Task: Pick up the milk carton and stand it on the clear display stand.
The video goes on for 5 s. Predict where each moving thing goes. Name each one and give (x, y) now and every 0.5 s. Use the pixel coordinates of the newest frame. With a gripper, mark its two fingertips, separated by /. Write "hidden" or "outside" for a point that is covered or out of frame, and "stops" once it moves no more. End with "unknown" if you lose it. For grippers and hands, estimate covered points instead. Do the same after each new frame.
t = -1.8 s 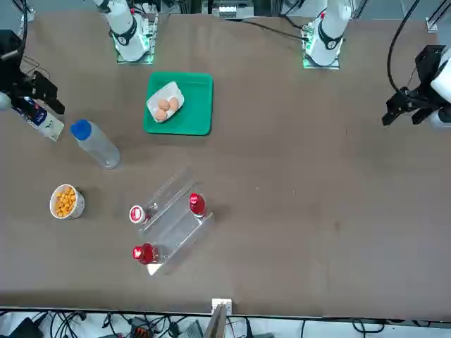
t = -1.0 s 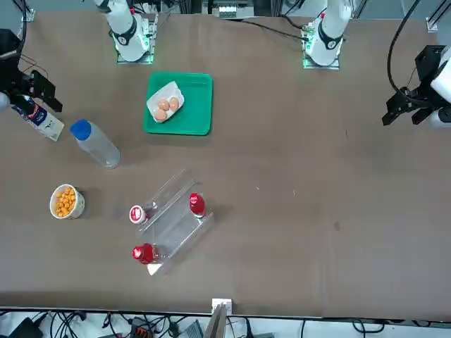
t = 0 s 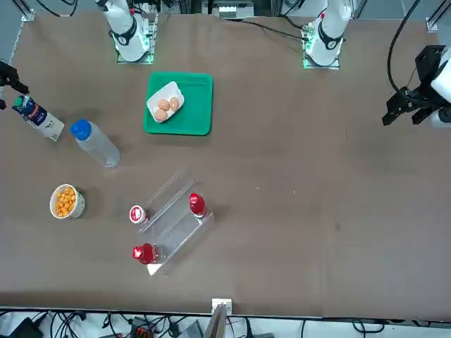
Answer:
blue and white milk carton: (39, 118) (39, 118) (39, 118) (39, 118) (39, 118) (39, 118) (39, 119) (39, 120) (26, 123) (27, 130) (70, 149)
left gripper: (27, 92)/(4, 108) (22, 84)/(3, 104) (23, 86)/(6, 107) (25, 89)/(10, 110) (30, 94)/(16, 114) (34, 97)/(20, 118) (33, 102)/(23, 117) (31, 104)/(22, 117) (13, 103)/(3, 118) (14, 110)/(1, 125) (62, 130)/(48, 146)

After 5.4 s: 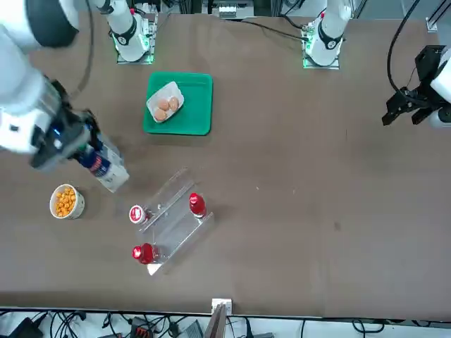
blue and white milk carton: (101, 163) (122, 180) (143, 198) (153, 206) (159, 211) stops
left gripper: (98, 146)/(82, 161) (121, 164)/(107, 180) (143, 181)/(131, 198) (153, 190)/(142, 206) (159, 195)/(148, 211) (162, 195)/(147, 214) (164, 194)/(147, 217) (165, 198)/(144, 222) (154, 201)/(129, 221) (115, 183)/(87, 195) (72, 156)/(41, 161)

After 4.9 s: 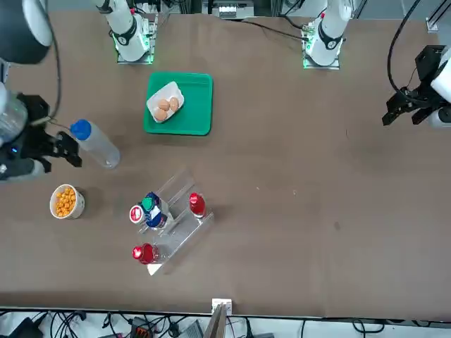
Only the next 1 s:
left gripper: (79, 164)/(49, 169) (51, 134)/(20, 137) (51, 116)/(20, 119)

